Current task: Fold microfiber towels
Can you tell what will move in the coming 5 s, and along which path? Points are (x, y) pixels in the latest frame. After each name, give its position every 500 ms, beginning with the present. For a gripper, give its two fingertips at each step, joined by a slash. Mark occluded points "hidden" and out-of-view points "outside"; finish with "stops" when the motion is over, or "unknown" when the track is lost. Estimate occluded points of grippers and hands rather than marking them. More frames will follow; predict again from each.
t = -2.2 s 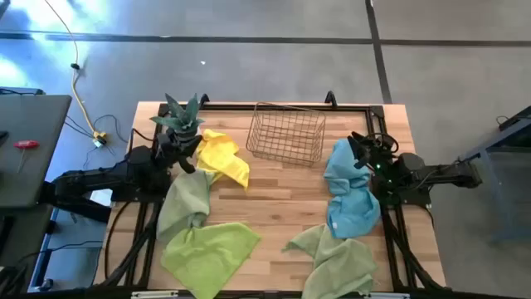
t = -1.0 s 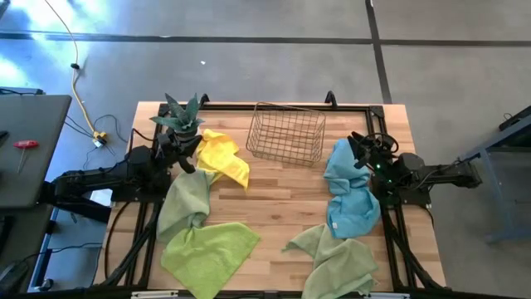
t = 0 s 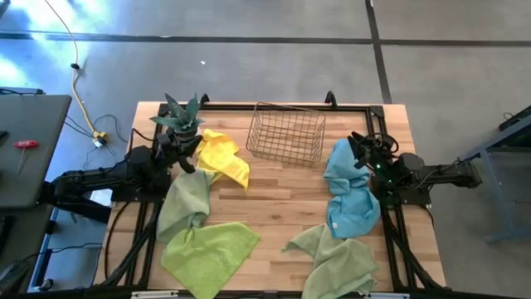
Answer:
robot's left gripper: (203, 137)/(203, 137) (203, 137)/(203, 137) (203, 137)/(203, 137) (203, 137)/(203, 137) (203, 137)/(203, 137) (203, 137)/(203, 137) (203, 137)/(203, 137) (203, 137)/(203, 137) (200, 134)/(200, 134) (201, 136)/(201, 136) (205, 151)/(205, 151)
robot's right gripper: (348, 136)/(351, 133) (348, 136)/(351, 133) (348, 136)/(351, 133) (345, 139)/(352, 132) (353, 131)/(359, 126) (359, 127)/(361, 124) (357, 126)/(357, 123) (331, 121)/(334, 116) (302, 130)/(307, 126) (284, 194)/(289, 191) (300, 235)/(306, 231)

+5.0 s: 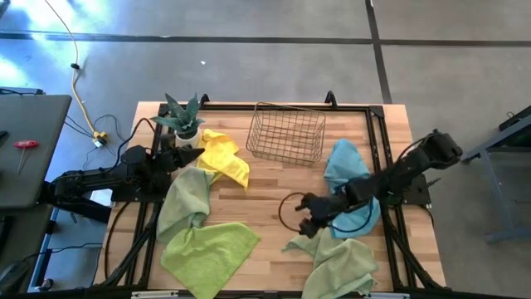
pale green towel: (335, 261) (335, 261) (351, 261) (355, 260) stops
lime green towel: (208, 256) (208, 256) (208, 256) (208, 256) (208, 256) (208, 256) (208, 256) (194, 249) (187, 245) stops
robot's left gripper: (205, 151)/(205, 151) (207, 161)/(207, 161) (207, 176)/(207, 176) (208, 181)/(208, 181) (213, 211)/(213, 211) (209, 242)/(209, 242) (210, 258)/(210, 258) (188, 238)/(188, 238) (175, 222)/(175, 222) (213, 224)/(213, 224) (226, 239)/(226, 239)
robot's right gripper: (300, 235)/(306, 231) (322, 249)/(325, 240) (362, 240)/(366, 230) (326, 226)/(331, 216) (318, 216)/(324, 207) (317, 215)/(323, 206) (312, 216)/(318, 207) (311, 216)/(316, 207) (310, 214)/(316, 204) (309, 212)/(315, 203) (308, 209)/(314, 200)

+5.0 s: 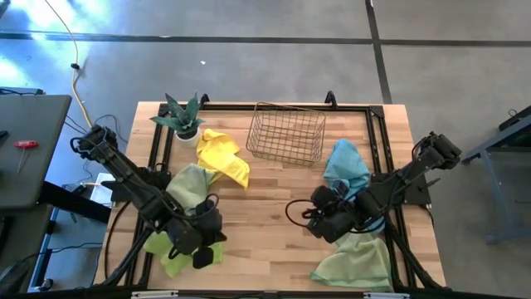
blue towel with white tag: (362, 208) (362, 208) (362, 208) (362, 208) (362, 208) (362, 208) (362, 208) (357, 207) (336, 201) (314, 196) (288, 173)
pale green towel: (354, 258) (354, 258) (354, 257) (353, 257) (353, 257) (353, 257) (353, 257) (352, 256) (346, 256) (339, 255) (339, 255)
robot's left gripper: (226, 239)/(226, 239) (233, 229)/(233, 229) (242, 210)/(242, 210) (240, 205)/(240, 205) (249, 201)/(247, 209) (239, 191)/(238, 199) (238, 198)/(237, 206) (240, 196)/(239, 203) (240, 194)/(239, 202) (240, 194)/(239, 202) (248, 193)/(247, 201)
robot's right gripper: (308, 209)/(314, 200) (310, 214)/(317, 206) (320, 208)/(328, 201) (326, 200)/(335, 194) (333, 205)/(342, 199) (343, 212)/(352, 207) (340, 215)/(348, 210) (342, 213)/(343, 213) (331, 205)/(331, 205) (307, 169)/(307, 169) (287, 148)/(287, 148)

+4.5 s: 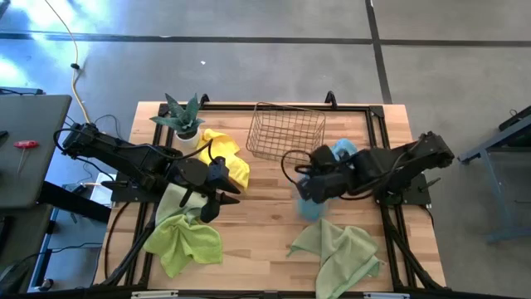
blue towel with white tag: (314, 196) (288, 173) (275, 179) (269, 204) (266, 209) (280, 200) (281, 193) (268, 189) (275, 190) stops
robot's left gripper: (240, 194)/(239, 202) (248, 193)/(247, 201) (254, 172)/(254, 182) (255, 186)/(253, 196) (251, 195)/(248, 205) (249, 199)/(246, 209) (249, 199)/(246, 208) (245, 201)/(242, 210) (234, 205)/(231, 214) (210, 218)/(204, 226) (206, 195)/(202, 203)
robot's right gripper: (307, 169)/(307, 169) (287, 148)/(287, 148) (276, 165)/(276, 165) (276, 192)/(276, 192) (287, 192)/(287, 192) (309, 168)/(309, 168) (283, 182)/(283, 181) (281, 195)/(286, 186) (281, 209)/(286, 199) (272, 211)/(276, 202) (279, 214)/(279, 205)

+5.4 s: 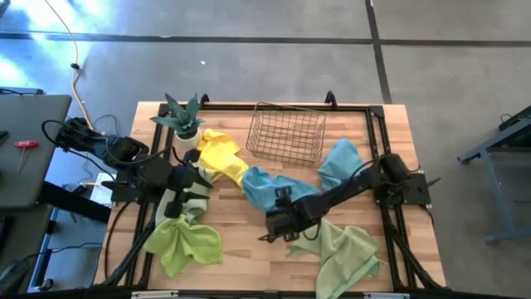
robot's left gripper: (213, 189)/(210, 198) (218, 182)/(216, 191) (217, 183)/(215, 192) (217, 183)/(215, 192) (217, 183)/(215, 192) (217, 184)/(215, 193) (216, 183)/(215, 192) (216, 183)/(215, 192) (217, 183)/(215, 192) (218, 175)/(217, 184) (241, 174)/(240, 183)
robot's right gripper: (280, 214)/(278, 205) (281, 205)/(281, 196) (276, 211)/(274, 202) (271, 212)/(269, 203) (270, 206)/(268, 197) (272, 211)/(269, 203) (267, 203)/(266, 195) (265, 206)/(264, 199) (267, 205)/(267, 205) (272, 182)/(272, 182) (276, 181)/(276, 181)

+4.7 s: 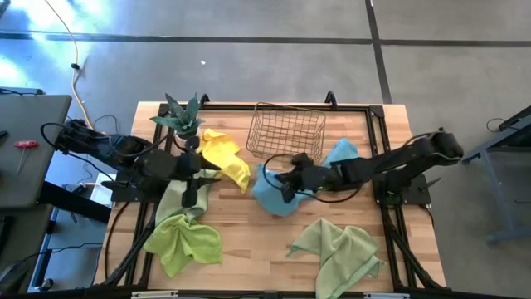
blue towel with white tag: (280, 190) (279, 194) (286, 201) (290, 209) (290, 212) (290, 211) (292, 212) (293, 213) (289, 205) stops
robot's left gripper: (222, 170)/(222, 179) (258, 179)/(256, 188) (284, 180)/(282, 189) (287, 181)/(285, 190) (295, 189)/(292, 198) (298, 200)/(295, 208) (297, 202)/(297, 202) (281, 188)/(281, 189) (271, 187)/(271, 187) (270, 191)/(270, 193) (275, 189)/(274, 195)
robot's right gripper: (276, 176)/(276, 176) (278, 185)/(278, 185) (291, 182)/(291, 182) (297, 194)/(297, 194) (295, 194)/(295, 194) (293, 197)/(293, 197) (297, 208)/(297, 208) (300, 194)/(300, 194) (296, 186)/(296, 186) stops

